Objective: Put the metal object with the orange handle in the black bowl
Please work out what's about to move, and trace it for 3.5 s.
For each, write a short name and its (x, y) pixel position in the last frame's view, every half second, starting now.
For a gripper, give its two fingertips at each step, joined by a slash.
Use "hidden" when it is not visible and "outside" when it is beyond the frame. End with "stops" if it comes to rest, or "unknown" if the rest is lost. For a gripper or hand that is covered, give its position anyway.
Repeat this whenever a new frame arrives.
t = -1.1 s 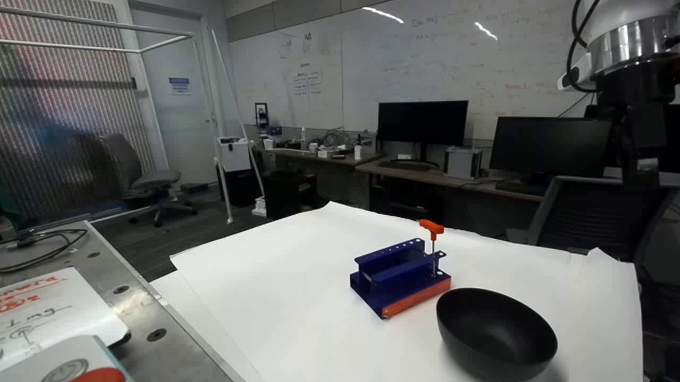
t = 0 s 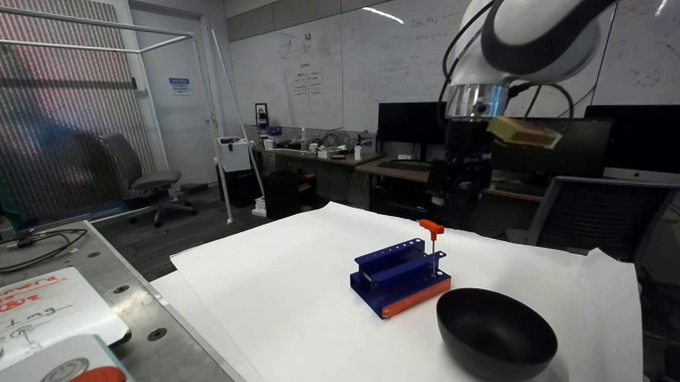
orange-handled T hex key: (432, 240) (433, 240) (433, 241) (436, 236) (459, 209) (491, 207) (499, 250) (495, 282)
gripper: (469, 213)/(441, 219) (439, 228)/(408, 237) (442, 236)/(421, 242) (440, 235)/(432, 237) (462, 199)/(453, 201) (507, 187)/(498, 187) (513, 244)/(505, 244) (500, 279)/(491, 278)

